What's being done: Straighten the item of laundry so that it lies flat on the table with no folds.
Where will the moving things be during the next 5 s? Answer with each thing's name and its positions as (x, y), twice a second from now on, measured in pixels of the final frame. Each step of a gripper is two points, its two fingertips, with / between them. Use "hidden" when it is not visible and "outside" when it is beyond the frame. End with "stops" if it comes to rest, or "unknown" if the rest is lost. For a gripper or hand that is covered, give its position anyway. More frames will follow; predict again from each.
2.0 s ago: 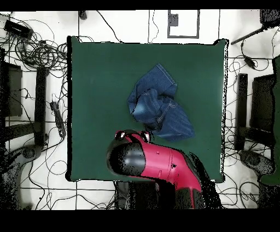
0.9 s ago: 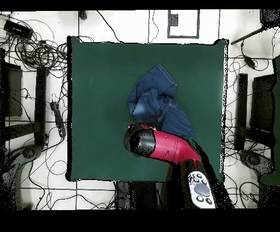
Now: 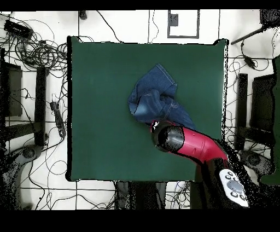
gripper: (160, 124)/(169, 126) (159, 121)/(167, 123) (158, 118)/(166, 119) (157, 115)/(165, 116) (157, 115)/(166, 116) (158, 115)/(166, 116) (162, 115)/(162, 115) (163, 114)/(163, 114) (161, 117)/(161, 117) (161, 116)/(161, 116) (160, 115)/(164, 116)

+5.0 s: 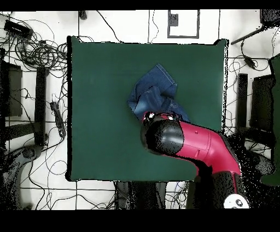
gripper: (161, 116)/(162, 116) (155, 116)/(165, 117) (153, 115)/(162, 116) (152, 116)/(161, 117) (155, 110)/(164, 111) (158, 110)/(160, 110) (159, 109)/(159, 109) (159, 108)/(159, 108) (153, 108)/(153, 108) (154, 106)/(165, 107) (161, 105)/(170, 107)

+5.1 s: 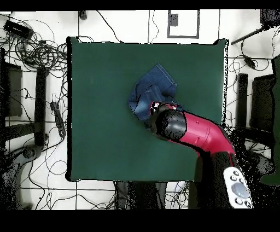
blue denim jeans: (160, 104) (160, 104) (160, 104) (160, 104) (160, 103) (159, 103) (156, 103) (154, 102) (152, 105) (141, 111) (132, 119)
gripper: (160, 104)/(170, 106) (159, 100)/(167, 102) (159, 95)/(167, 96) (157, 93)/(165, 95) (161, 92)/(161, 92) (157, 92)/(157, 92) (148, 103)/(148, 103) (146, 107)/(146, 107) (143, 115)/(143, 115) (126, 122)/(126, 122) (109, 133)/(109, 133)

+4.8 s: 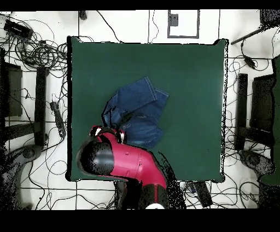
blue denim jeans: (134, 116) (129, 123) (127, 127) (130, 126) (135, 122) (144, 118) (158, 112) (172, 103) (187, 91) (203, 78) (211, 72)
gripper: (114, 128)/(114, 128) (106, 140)/(106, 140) (110, 146)/(110, 146) (129, 140)/(129, 140) (145, 135)/(145, 135) (161, 128)/(161, 128) (182, 107)/(182, 107) (199, 91)/(199, 91) (215, 81)/(215, 81) (232, 62)/(232, 62) (242, 55)/(242, 55)

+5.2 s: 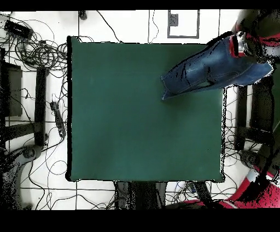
blue denim jeans: (214, 69) (220, 62) (222, 57) (222, 55) (217, 56) (203, 65) (190, 75) (179, 83) (172, 90) (169, 94) (167, 96)
gripper: (243, 54)/(243, 54) (248, 46)/(248, 46) (248, 39)/(248, 39) (250, 36)/(250, 36) (243, 38)/(243, 38) (233, 50)/(233, 50) (209, 64)/(209, 64) (190, 79)/(190, 79) (172, 90)/(172, 90) (160, 97)/(160, 97) (156, 108)/(156, 108)

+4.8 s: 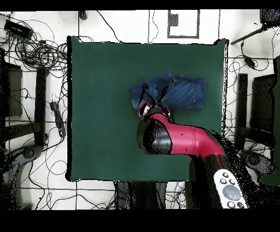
blue denim jeans: (168, 95) (166, 97) (165, 101) (159, 113) (153, 121) (152, 122) (153, 122) (150, 124) stops
gripper: (156, 102)/(156, 102) (156, 118)/(156, 118) (150, 133)/(150, 133) (138, 144)/(138, 144) (130, 151)/(130, 151) (127, 150)/(135, 154) (131, 149)/(139, 153) (140, 141)/(149, 146) (156, 124)/(166, 131) (165, 105)/(174, 111) (156, 108)/(164, 114)

